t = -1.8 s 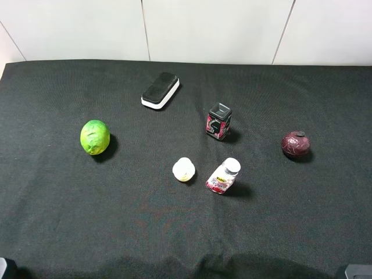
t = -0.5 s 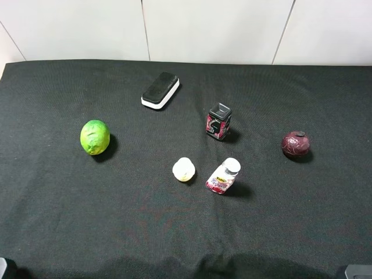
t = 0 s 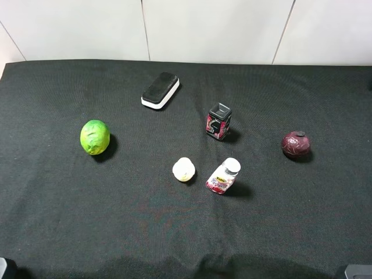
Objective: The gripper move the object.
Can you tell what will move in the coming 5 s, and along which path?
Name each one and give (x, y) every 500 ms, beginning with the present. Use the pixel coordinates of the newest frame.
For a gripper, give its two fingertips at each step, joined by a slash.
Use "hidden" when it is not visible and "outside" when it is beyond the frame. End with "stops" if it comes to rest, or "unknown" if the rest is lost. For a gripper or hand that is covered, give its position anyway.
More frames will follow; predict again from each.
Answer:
dark purple round fruit: (296, 145) (296, 145) (296, 145) (296, 145) (296, 145) (296, 145) (296, 145) (294, 145) (294, 145) (299, 122) (297, 90)
black robot gripper: outside outside (304, 103)/(354, 111) (281, 124)/(328, 131) (275, 136)/(319, 143) (273, 142)/(317, 148) (272, 148)/(314, 153) (278, 152)/(307, 153) (278, 152)/(305, 153) (282, 127)/(311, 131) (279, 95)/(310, 99)

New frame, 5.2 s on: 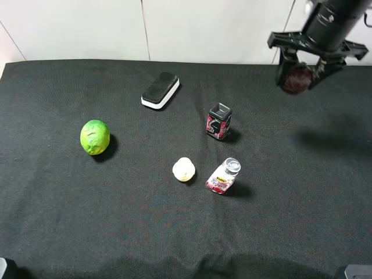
dark purple round fruit: (296, 79) (275, 49) (240, 48) (217, 55) (202, 66) (192, 75) (194, 79) (197, 80) stops
black robot gripper: (278, 85)/(309, 88) (257, 55)/(289, 58) (224, 54)/(254, 56) (202, 61)/(229, 62) (189, 70)/(213, 72) (180, 79)/(202, 82) (182, 83)/(204, 85) (185, 85)/(208, 85) (181, 85)/(211, 86) (180, 82)/(213, 82) (183, 72)/(220, 70)

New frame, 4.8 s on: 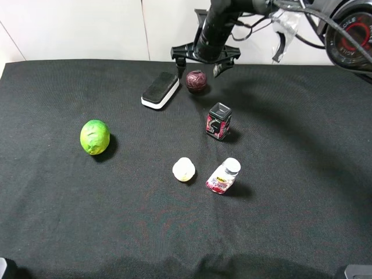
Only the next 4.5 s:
black robot gripper: (180, 78)/(215, 77) (189, 63)/(227, 59) (194, 26)/(238, 21) (230, 46)/(282, 47) (267, 66)/(326, 72) (304, 86)/(370, 98) outside outside outside outside

